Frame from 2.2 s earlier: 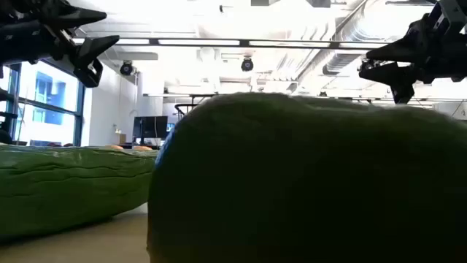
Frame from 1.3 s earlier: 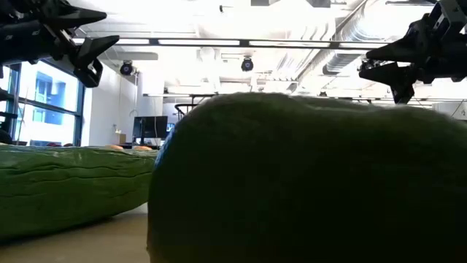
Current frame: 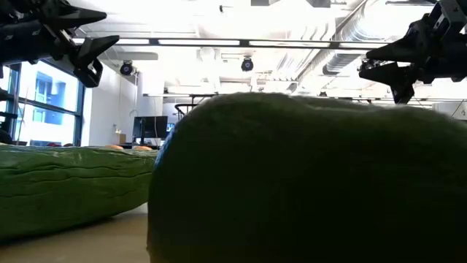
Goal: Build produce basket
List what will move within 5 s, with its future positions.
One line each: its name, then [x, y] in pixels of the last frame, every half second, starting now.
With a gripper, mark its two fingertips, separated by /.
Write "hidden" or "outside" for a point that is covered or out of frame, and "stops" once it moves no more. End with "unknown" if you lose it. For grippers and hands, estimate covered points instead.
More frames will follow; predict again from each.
robot's right gripper: [365, 58]/[359, 74] [365, 58]/[359, 74] [365, 58]/[359, 74] [362, 60]/[358, 75] [360, 55]/[361, 67] [361, 62]/[368, 70] [357, 73]/[369, 79] [351, 95]/[365, 99] [347, 110]/[371, 112] [358, 136]/[381, 133] [366, 156]/[386, 150]

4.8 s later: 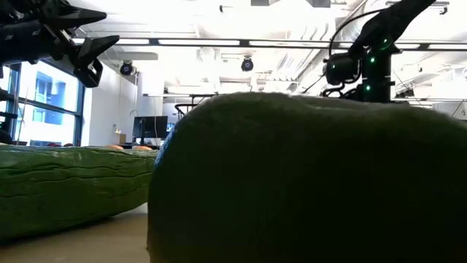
yellow-orange oval fruit: hidden hidden hidden hidden hidden hidden [312, 66] [298, 37] [283, 33] [269, 74] hidden
robot's right gripper: [363, 149]/[384, 143] [366, 163]/[386, 158] [372, 165]/[385, 161] [383, 161]/[396, 158] [376, 136]/[392, 135] [338, 101]/[353, 107] [301, 63]/[311, 74] [289, 33]/[296, 46] [275, 33]/[284, 44] [262, 74]/[272, 83] [262, 106]/[274, 112]

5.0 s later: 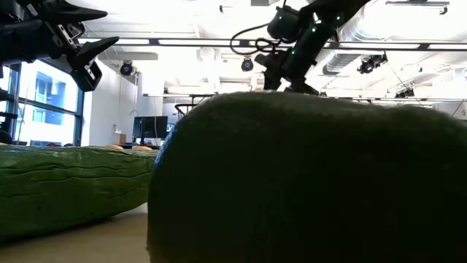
robot's left gripper: [118, 37]/[107, 17] [119, 38]/[109, 18] [120, 40]/[111, 19] [124, 30]/[119, 11] [124, 37]/[128, 24] [121, 55]/[131, 48] [125, 88]/[136, 84] [123, 99]/[133, 96] [119, 105]/[127, 104] [113, 119]/[123, 118] [97, 134]/[124, 130]
robot's right gripper: [262, 106]/[274, 112] [267, 113]/[281, 119] [269, 114]/[284, 120] [255, 82]/[268, 90] [255, 77]/[268, 85] stops

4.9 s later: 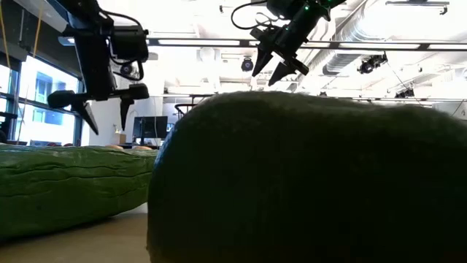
yellow-orange oval fruit: [112, 155] [112, 155] [112, 155] [111, 155] [110, 155] [107, 153] [116, 137] [152, 86] [184, 49] [210, 41] [227, 58]
robot's left gripper: [100, 133]/[123, 130] [92, 140]/[121, 137] [97, 150]/[126, 147] [95, 157]/[124, 155] [93, 158]/[119, 157] [96, 158]/[115, 157] [108, 141]/[125, 138] [154, 88]/[165, 78] [185, 53]/[192, 40] [210, 47]/[218, 36] [227, 63]/[235, 54]

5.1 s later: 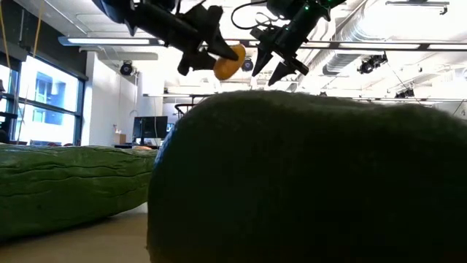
yellow-orange oval fruit: [230, 62] [242, 91] [244, 103] hidden hidden hidden hidden hidden hidden hidden hidden
robot's left gripper: [228, 69]/[237, 61] [234, 101]/[244, 94] [235, 110]/[247, 102] [229, 110]/[243, 101] [209, 79]/[221, 68] [188, 71]/[199, 59] [188, 70]/[199, 58] [187, 69]/[199, 59] stops
robot's right gripper: [254, 76]/[267, 85] [254, 76]/[267, 85] [253, 75]/[266, 84] [250, 72]/[263, 83] [253, 74]/[266, 86] [267, 78]/[280, 88] [293, 67]/[305, 74] [313, 70]/[322, 74] [316, 72]/[324, 74] [318, 74]/[328, 74] [328, 94]/[334, 97]

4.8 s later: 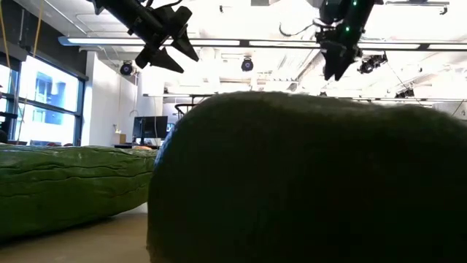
dark rounded vegetable: hidden hidden hidden hidden hidden hidden hidden hidden [297, 78] [273, 81] [258, 83]
robot's right gripper: [325, 82]/[334, 82] [327, 111]/[331, 113] [320, 128]/[324, 129] [321, 139]/[326, 139] [323, 158]/[328, 155] [326, 164]/[331, 162] [329, 146]/[335, 146] [316, 101]/[322, 104] [286, 60]/[291, 66] [262, 63]/[269, 71] [248, 102]/[255, 108]

